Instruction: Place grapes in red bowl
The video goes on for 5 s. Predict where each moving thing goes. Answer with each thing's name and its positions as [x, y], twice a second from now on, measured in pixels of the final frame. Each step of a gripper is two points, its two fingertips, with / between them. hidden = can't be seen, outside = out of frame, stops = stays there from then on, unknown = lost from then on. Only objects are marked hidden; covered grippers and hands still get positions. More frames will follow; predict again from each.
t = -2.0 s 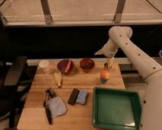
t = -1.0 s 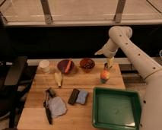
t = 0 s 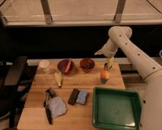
robot's right gripper: [108, 69]/[96, 57] [106, 66]/[94, 55] [94, 63]/[82, 54] [93, 64]/[82, 55] [93, 66]/[82, 57] [90, 68]/[83, 63] [86, 69]/[85, 68] [89, 69]/[83, 66] [89, 69]/[81, 64] stops

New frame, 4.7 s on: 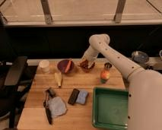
robot's right gripper: [89, 69]/[81, 64] [88, 68]/[79, 62] [87, 63]/[79, 58] [87, 63]/[79, 58] [88, 64]/[80, 59] [90, 65]/[82, 61] [91, 67]/[82, 62] [90, 69]/[82, 65] [87, 68]/[85, 67] [87, 64]/[86, 64] [88, 61]/[87, 61]

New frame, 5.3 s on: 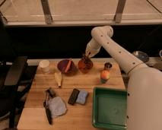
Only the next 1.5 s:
bunch of purple grapes: [87, 60] [87, 56] [87, 53] [86, 54]
robot's right gripper: [89, 58]/[88, 57] [89, 53]/[88, 52] [89, 50]/[88, 49] [90, 53]/[84, 49]

